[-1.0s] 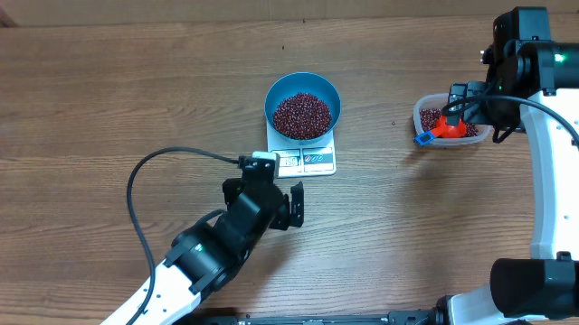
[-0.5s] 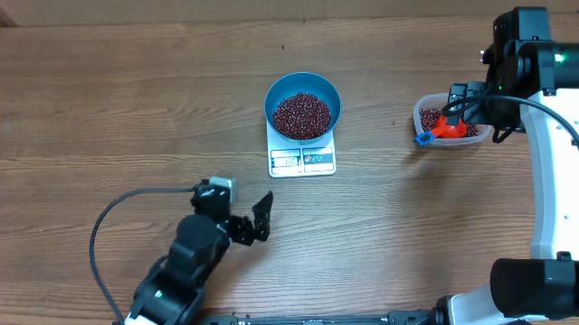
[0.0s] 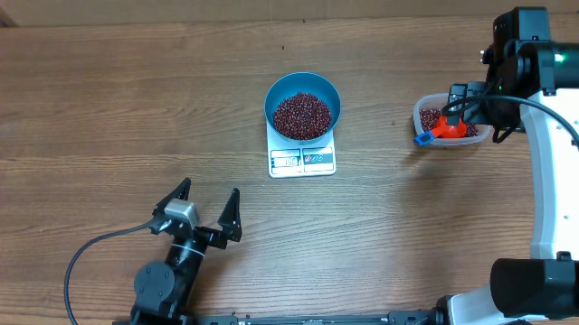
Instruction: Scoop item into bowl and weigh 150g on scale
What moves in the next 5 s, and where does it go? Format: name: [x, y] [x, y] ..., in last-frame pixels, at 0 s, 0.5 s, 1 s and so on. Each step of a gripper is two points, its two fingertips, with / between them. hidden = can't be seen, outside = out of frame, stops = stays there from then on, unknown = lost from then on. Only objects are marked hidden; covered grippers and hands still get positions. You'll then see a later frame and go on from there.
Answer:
robot's left gripper: [191, 180]/[236, 190] [183, 179]/[232, 192] [171, 184]/[221, 192] [151, 190]/[201, 190] stops
robot's right gripper: [455, 118]/[511, 123] [455, 118]/[511, 123] [455, 118]/[511, 123] [455, 118]/[511, 123] [455, 118]/[511, 123] [455, 118]/[511, 123] [455, 118]/[511, 123] [451, 92]/[506, 99] [429, 43]/[482, 47] [409, 81]/[458, 78] [418, 148]/[465, 147]

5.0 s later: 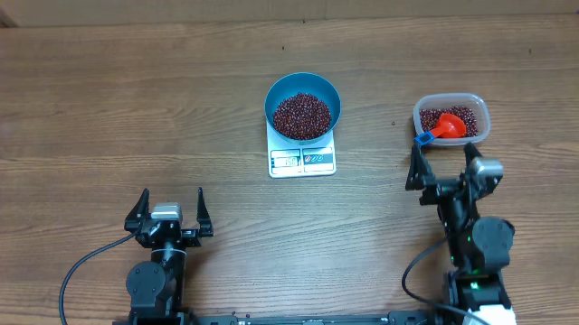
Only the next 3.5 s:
robot's right gripper: [418, 148]/[465, 147] [421, 175]/[468, 177] [425, 178]/[472, 180] [428, 177]/[477, 181] [416, 182]/[466, 178] [421, 182]/[472, 178] [422, 181]/[473, 178] [429, 180]/[480, 180]

